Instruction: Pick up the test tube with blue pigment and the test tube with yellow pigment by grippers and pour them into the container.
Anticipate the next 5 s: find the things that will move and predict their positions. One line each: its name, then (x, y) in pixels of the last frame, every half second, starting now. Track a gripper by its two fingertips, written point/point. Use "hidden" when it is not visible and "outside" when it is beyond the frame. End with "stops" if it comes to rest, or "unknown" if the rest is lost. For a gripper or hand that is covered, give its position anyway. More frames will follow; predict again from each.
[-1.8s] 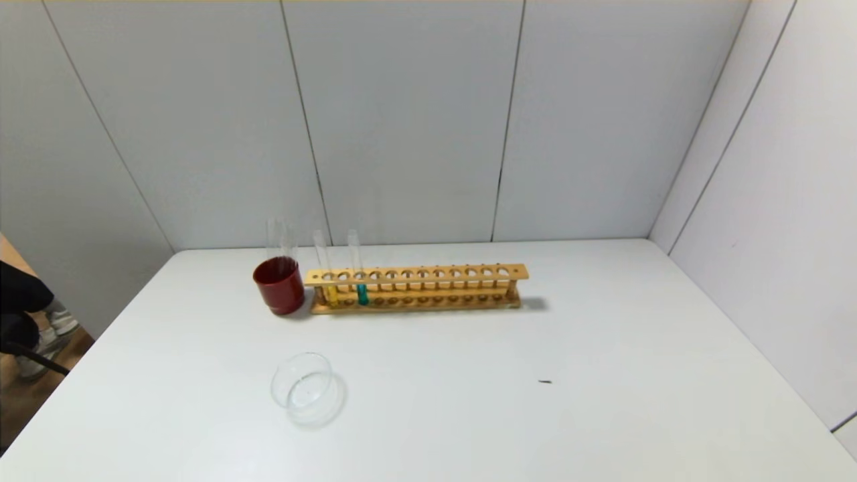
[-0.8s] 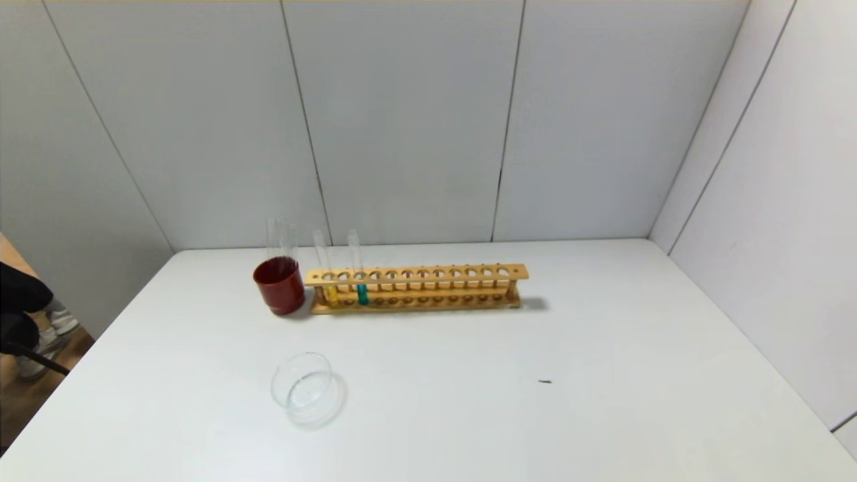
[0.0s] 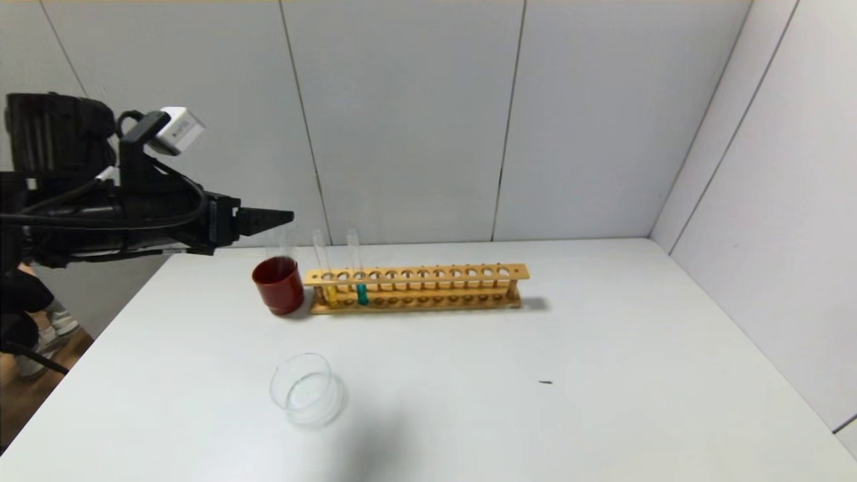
test tube with yellow pigment: (325, 268) (325, 268) (325, 268) (325, 268) (326, 267) (326, 263) (311, 214) (268, 183) (208, 246) hidden hidden
robot's left gripper: (238, 198)/(289, 209) (277, 235)/(323, 245) (297, 242)/(340, 252) (304, 246)/(342, 254) (325, 250)/(334, 252) (327, 249)/(333, 250) (308, 191)/(315, 192) (262, 156)/(272, 158) (210, 232)/(219, 240) (211, 281)/(217, 291) (223, 307)/(224, 318)

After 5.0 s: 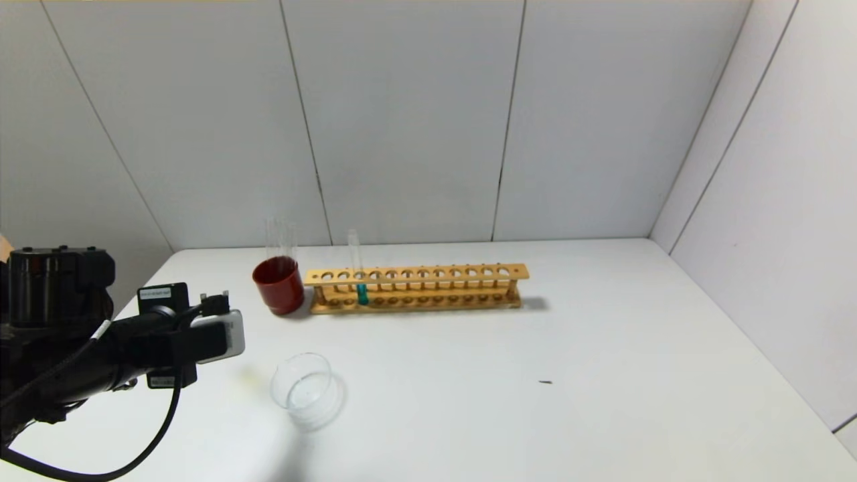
test tube with yellow pigment: hidden hidden (243, 314) (253, 317) (257, 316) (258, 319) (261, 318) (262, 309) (264, 296) (264, 285) (245, 243)
robot's left gripper: (223, 307)/(224, 318) (243, 306)/(243, 317) (257, 309)/(255, 318) (265, 316)/(262, 325) (267, 316)/(263, 324) (267, 317)/(262, 325) (270, 319)/(264, 327) (273, 310)/(266, 318) (275, 303)/(268, 309) (277, 295)/(269, 301) (257, 248)/(252, 256)

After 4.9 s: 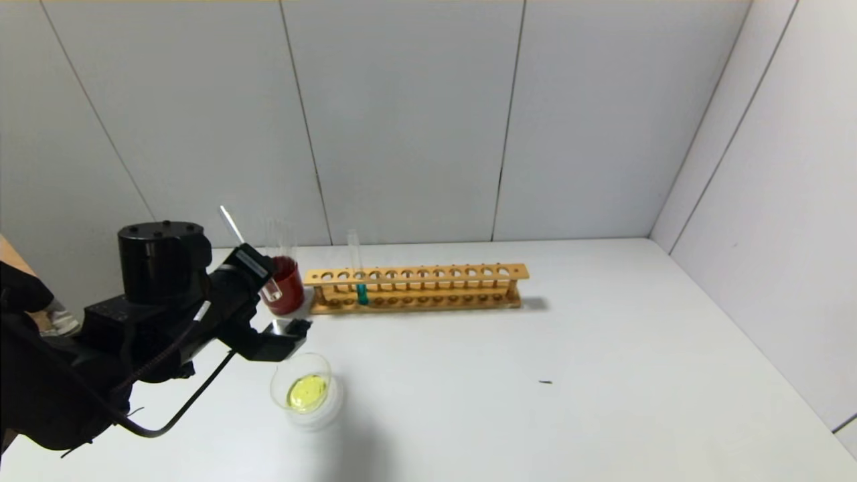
test tube with yellow pigment: (250, 252) (210, 190) (200, 184) (226, 206) (252, 224) (265, 243) (271, 259) stops
robot's left gripper: (265, 259)/(259, 266) (184, 189)/(188, 200) (196, 178)/(206, 184) (220, 183)/(227, 186) (249, 201)/(256, 204) (262, 220)/(268, 223) (260, 228)/(274, 234) (245, 213)/(285, 230) (287, 203)/(330, 229) (316, 219)/(357, 243) (340, 225)/(380, 243)

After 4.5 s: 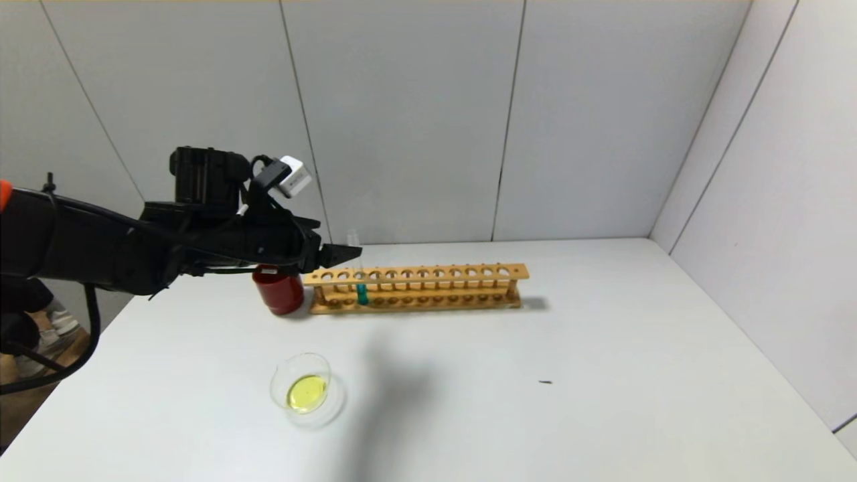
test tube with blue pigment: (358, 268) (358, 268) (357, 266) (354, 250) (349, 232) (316, 219) (266, 253) hidden hidden (241, 303) (256, 305)
robot's left gripper: (318, 220)/(359, 244) (342, 225)/(382, 244) (362, 242)/(376, 248) (365, 238)/(372, 241) (356, 202)/(364, 205) (330, 184)/(339, 188) (257, 241)/(265, 250) (241, 278)/(247, 290) (246, 305)/(247, 317) (264, 300)/(262, 310) (274, 301)/(270, 311)

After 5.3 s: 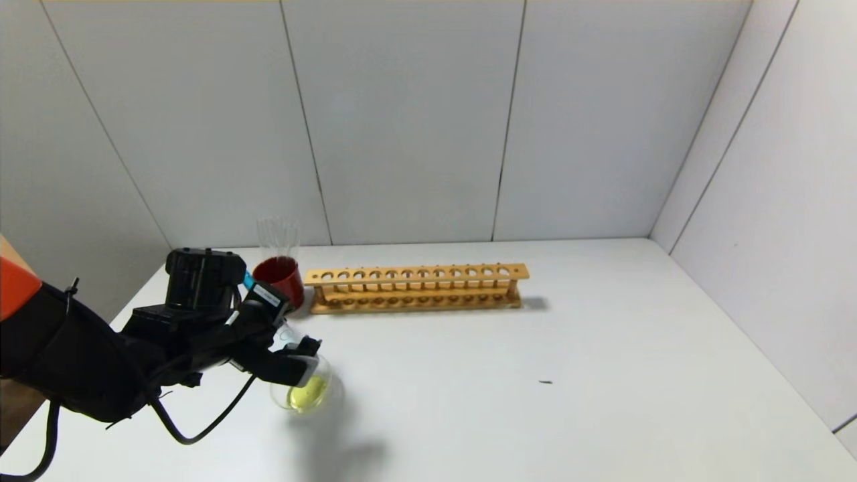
test tube with blue pigment: (272, 309) (267, 316) (263, 303) (260, 290) (256, 277) (254, 274) (222, 222) (208, 212) (219, 209) (239, 222) (254, 239)
robot's left gripper: (289, 306)/(284, 315) (286, 314)/(281, 322) (281, 314)/(275, 322) (282, 297)/(274, 304) (277, 289)/(269, 295) (278, 289)/(270, 295) (253, 224)/(250, 234) (180, 166)/(190, 176) (226, 161)/(236, 165) (247, 191)/(256, 194) (259, 205)/(267, 208)

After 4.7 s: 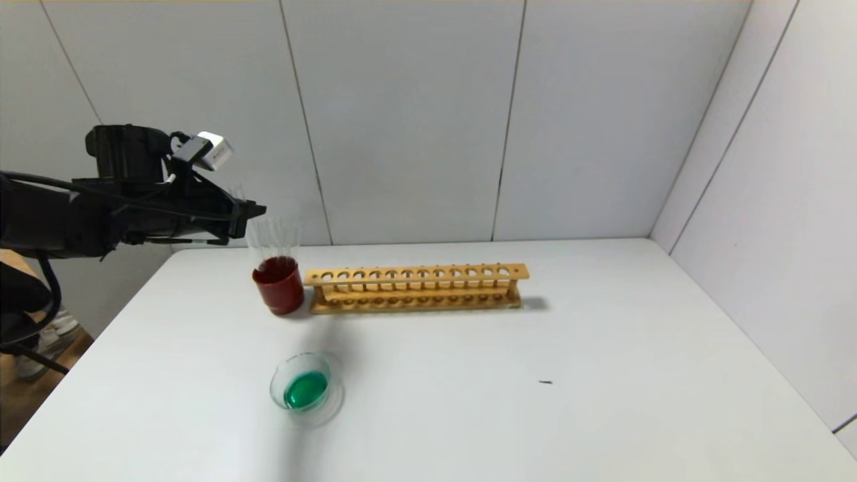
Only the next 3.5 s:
test tube with blue pigment: (249, 228) (258, 249) (263, 267) (261, 276) stops
robot's left gripper: (253, 200)/(261, 203) (262, 214)/(271, 217) (250, 211)/(284, 224) (228, 180)/(276, 199) (80, 159)/(165, 191) outside outside outside

